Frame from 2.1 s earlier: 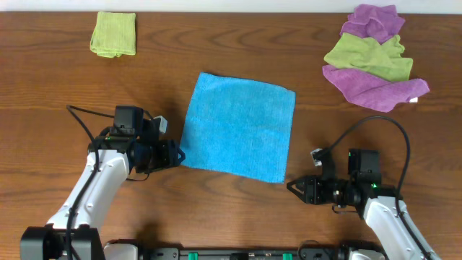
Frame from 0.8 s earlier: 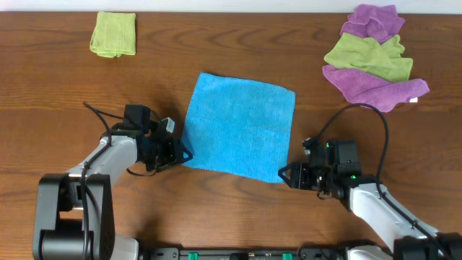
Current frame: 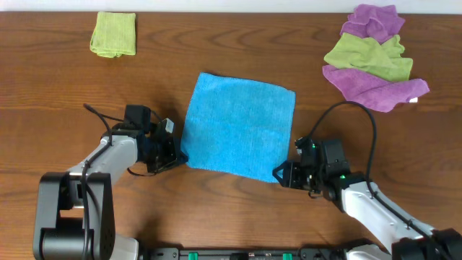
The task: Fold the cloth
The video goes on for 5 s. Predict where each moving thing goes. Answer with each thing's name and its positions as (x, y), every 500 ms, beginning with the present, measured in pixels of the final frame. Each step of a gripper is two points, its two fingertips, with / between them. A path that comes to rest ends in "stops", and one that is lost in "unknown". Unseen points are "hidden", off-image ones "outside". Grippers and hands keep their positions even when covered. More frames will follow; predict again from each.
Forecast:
blue cloth: (239, 127) (239, 127) (239, 127) (248, 119) (251, 113) (250, 109) (248, 103) (246, 99) (247, 94) (249, 96) (251, 96)
left gripper: (188, 158)/(186, 159) (189, 156)/(187, 157) (191, 154)/(188, 155) (206, 134)/(204, 135) (217, 115)/(214, 116) (214, 107)/(212, 108) (209, 92)/(206, 94) (207, 81)/(205, 83) (210, 71)/(208, 74) (210, 85)/(207, 88) (207, 93)/(205, 95)
right gripper: (273, 171)/(280, 178) (274, 171)/(279, 176) (276, 170)/(279, 174) (286, 157)/(287, 159) (289, 144)/(291, 147) (292, 137)/(293, 140) (289, 126)/(291, 127) (287, 113)/(289, 115) (290, 103)/(292, 105) stops

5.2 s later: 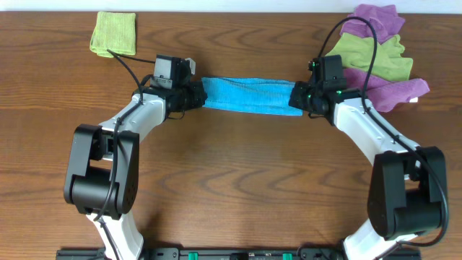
blue cloth: (252, 96) (252, 96) (252, 96) (252, 96) (252, 96) (247, 98) (242, 99) (239, 100) (238, 100) (240, 101) (254, 106)
left gripper: (206, 95)/(204, 97) (213, 95)/(206, 97) (214, 97)/(208, 98) (215, 99)/(209, 99) (215, 102)/(210, 100) (211, 105)/(208, 103) (208, 108)/(205, 106) (206, 110)/(204, 108) (206, 110)/(204, 108) (209, 111)/(206, 108) (221, 111)/(218, 108)
right gripper: (289, 103)/(291, 105) (287, 94)/(288, 103) (288, 95)/(289, 103) (290, 96)/(291, 104) (291, 97)/(292, 105) (288, 97)/(291, 104) (285, 97)/(291, 104) (279, 97)/(288, 104) (269, 99)/(282, 106) (274, 101)/(281, 104) (291, 98)/(293, 100)

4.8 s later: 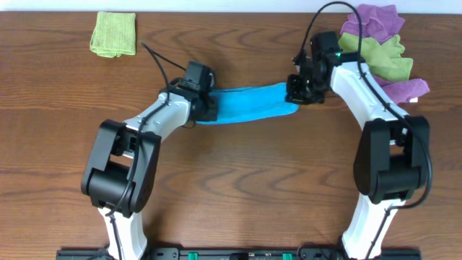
blue cloth: (247, 104) (267, 109) (267, 111) (260, 112) (253, 113) stops
left gripper: (215, 113)/(212, 110) (232, 109)/(229, 106) (213, 98)/(210, 90) (165, 142)/(163, 100) (145, 178)/(142, 121) (143, 185)/(141, 126) (142, 185)/(139, 128) (146, 186)/(144, 136) (150, 187)/(148, 144) (154, 188)/(153, 152) (154, 188)/(153, 152)
right gripper: (287, 97)/(289, 99) (300, 99)/(303, 101) (289, 104)/(292, 106) (269, 112)/(271, 113) (250, 120)/(253, 121) (245, 126)/(248, 126) (224, 129)/(228, 130) (229, 127)/(232, 128) (233, 125)/(236, 126) stops

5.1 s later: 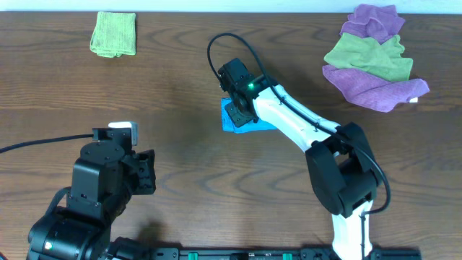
left gripper: (154, 188)/(153, 152) (154, 186)/(154, 149) (155, 185)/(154, 148) (172, 173)/(172, 145) (201, 147)/(198, 137) (233, 118)/(224, 128) (236, 114)/(225, 126) (240, 110)/(225, 125) stops
right gripper: (235, 123)/(238, 123) (225, 120)/(228, 121) (219, 118)/(227, 122) (242, 98)/(250, 108) (285, 88)/(291, 107) (331, 83)/(334, 110) (319, 88)/(321, 111) (306, 92)/(308, 112) (288, 93)/(291, 111) (278, 96)/(281, 113) (267, 100)/(271, 116)

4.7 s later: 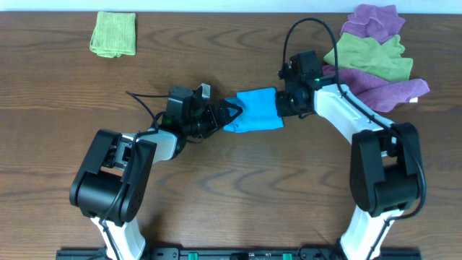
blue cloth: (253, 110) (251, 111) (253, 111) (237, 87) (220, 63) (158, 33) (100, 8) (108, 11) (114, 23) (115, 27) (115, 31)
left gripper: (243, 110)/(225, 124) (242, 110)/(225, 124) (245, 112)/(237, 118) (230, 89)/(224, 94) (215, 66)/(211, 70) (155, 37)/(152, 40) (100, 12)/(98, 16) (107, 13)/(106, 17) (112, 20)/(111, 30) (110, 17)/(115, 52) (106, 21)/(109, 58)
right gripper: (276, 98)/(279, 115) (261, 102)/(265, 117) (261, 102)/(265, 117) (272, 90)/(276, 107) (284, 78)/(288, 97) (290, 78)/(295, 100) (295, 82)/(299, 106) (295, 88)/(300, 113) (295, 87)/(299, 112) (291, 88)/(295, 113) (288, 91)/(293, 116)

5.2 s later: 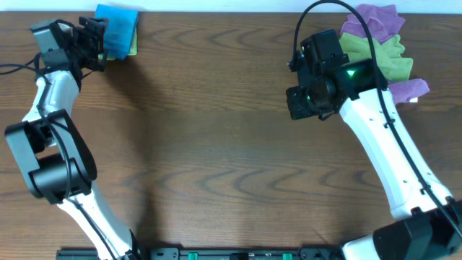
left gripper: (106, 19)/(105, 58) (94, 40)/(113, 56) (130, 82)/(131, 114) (142, 116)/(142, 149) (139, 114)/(142, 145) (114, 101)/(127, 136) (120, 133)/(133, 167) (126, 156)/(140, 188) (131, 159)/(144, 191) stops
right gripper: (287, 92)/(292, 118) (299, 102)/(306, 131) (340, 135)/(346, 170) (346, 155)/(351, 194) stops

